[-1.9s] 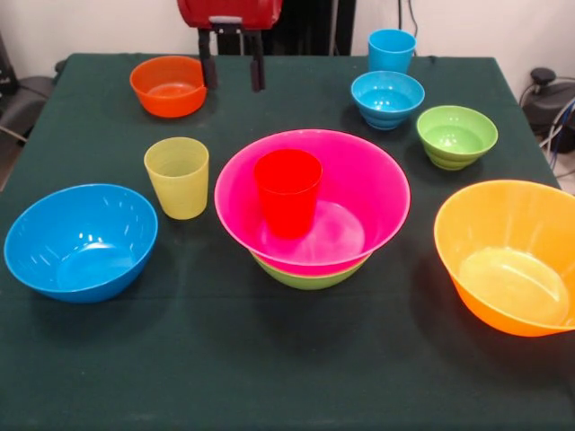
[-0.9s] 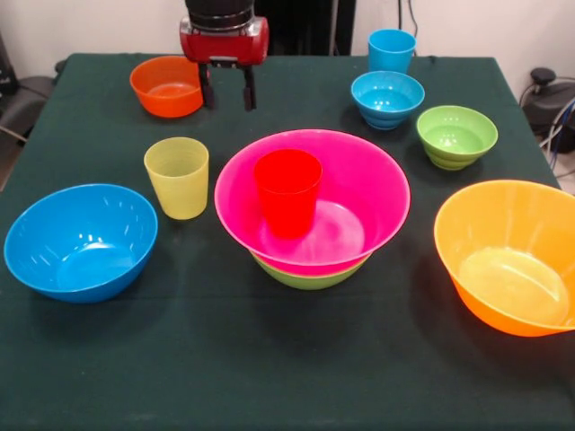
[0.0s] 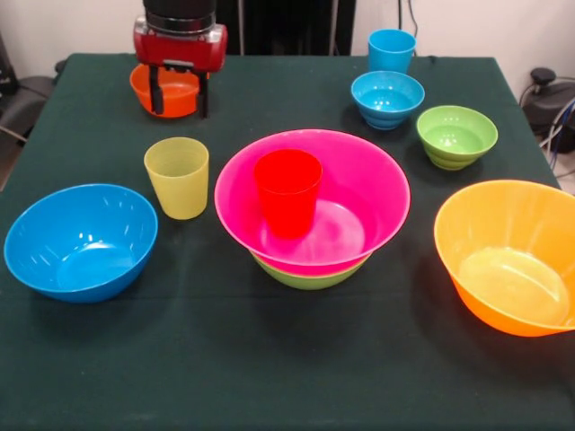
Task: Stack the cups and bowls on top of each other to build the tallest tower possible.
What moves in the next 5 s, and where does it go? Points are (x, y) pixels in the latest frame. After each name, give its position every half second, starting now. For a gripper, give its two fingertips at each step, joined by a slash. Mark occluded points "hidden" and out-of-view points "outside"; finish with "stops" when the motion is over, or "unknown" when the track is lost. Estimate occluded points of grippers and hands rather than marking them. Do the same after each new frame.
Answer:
yellow cup: (178, 177) (178, 177) (178, 177) (178, 177) (178, 177) (172, 170) (169, 169) (182, 165) (193, 141) (193, 112) (204, 86)
gripper: (199, 118)/(167, 114) (179, 126)/(144, 121) (175, 156)/(139, 151) (179, 172)/(145, 168) (182, 175)/(150, 172) (178, 178)/(147, 176) (151, 182)/(149, 181) (160, 179)/(160, 179) (175, 151)/(175, 151) (170, 120)/(170, 120) (176, 95)/(176, 95)

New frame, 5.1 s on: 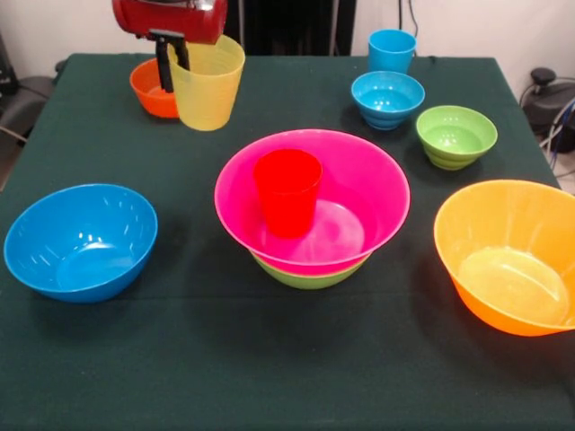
yellow cup: (207, 81) (284, 72) (373, 73) (399, 98) (381, 126) (345, 137) (338, 135) (344, 131) (344, 136) (341, 169) (339, 180)
large pink bowl: (312, 202) (312, 202) (312, 202) (312, 202) (324, 191) (321, 197) (329, 204) stops
large green bowl: (310, 239) (310, 239) (310, 239) (310, 239) (317, 231) (318, 234) (323, 238) stops
red cup: (287, 192) (287, 192) (287, 192) (287, 192) (300, 181) (285, 185) (289, 195) (291, 197) (289, 197) (281, 203) (293, 207)
gripper: (182, 92)/(182, 92) (250, 85)/(250, 85) (339, 84)/(339, 84) (368, 111)/(368, 111) (350, 136)/(350, 136) (317, 142)/(317, 142) (307, 140)/(307, 140) (313, 136)/(313, 136) (316, 142)/(308, 140) (332, 161)/(297, 156) (342, 170)/(307, 165)

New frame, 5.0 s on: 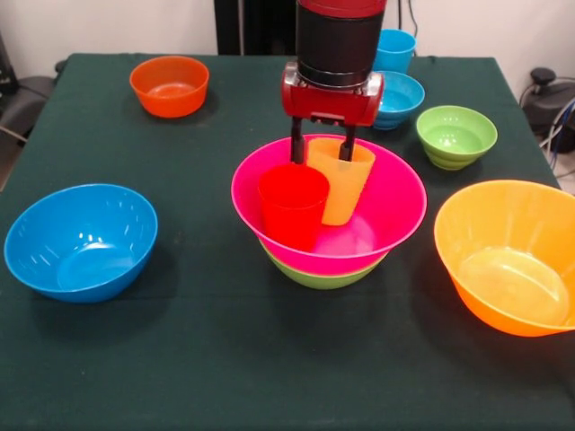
gripper: (341, 169)/(306, 164) (343, 177)/(309, 173) (344, 187)/(309, 183) (340, 187)/(304, 183) (328, 164)/(289, 160) (324, 141)/(283, 136) (332, 112)/(292, 107) (352, 71)/(314, 67) (369, 54)/(334, 51) (385, 41)/(354, 38) (387, 24)/(358, 19)

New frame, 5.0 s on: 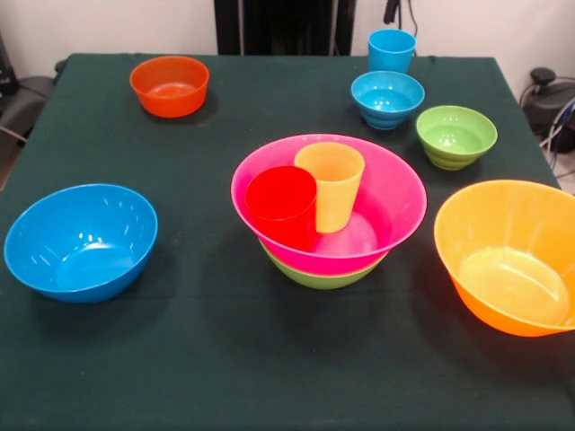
gripper: (386, 21)/(357, 17) (397, 16)/(369, 11) (415, 21)/(386, 15) (415, 24)/(386, 18) (425, 27)/(397, 21) (432, 36)/(405, 29) (428, 47)/(402, 40) (418, 58)/(392, 51) (412, 66)/(386, 60) (424, 59)/(398, 54) (435, 55)/(408, 51)

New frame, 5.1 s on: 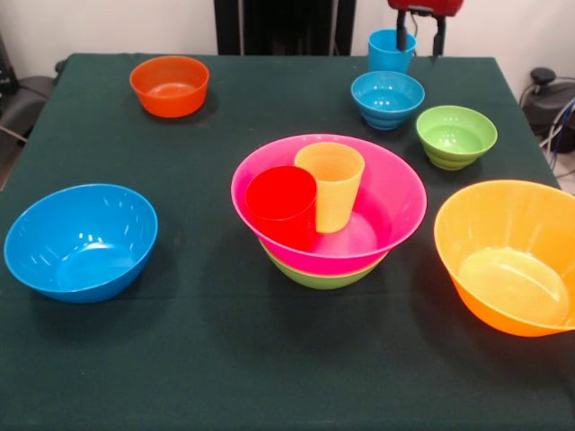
gripper: (435, 55)/(409, 51) (425, 46)/(399, 40) (413, 43)/(388, 37) (412, 47)/(387, 41) (421, 47)/(396, 42) (420, 45)/(395, 39) (417, 46)/(392, 39) (419, 46)/(395, 40) (427, 46)/(402, 41) stops

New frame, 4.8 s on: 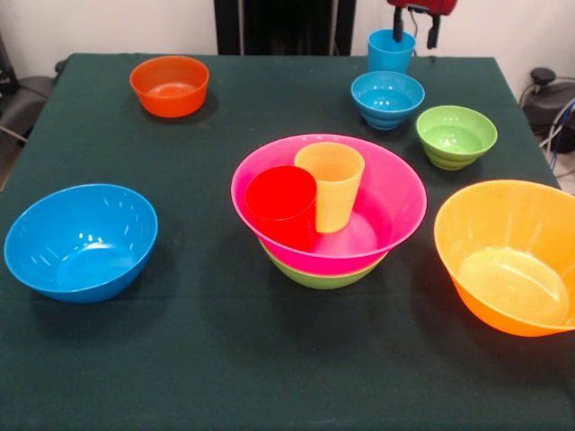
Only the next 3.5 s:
blue cup: (390, 57) (392, 56) (394, 54) (394, 55) (386, 53) (385, 54) (378, 34) (371, 6)
gripper: (429, 47)/(404, 41) (428, 46)/(404, 40) (428, 46)/(404, 40) (423, 47)/(399, 40) (414, 48)/(403, 45) (410, 50)/(410, 50) (404, 37)/(404, 37) outside

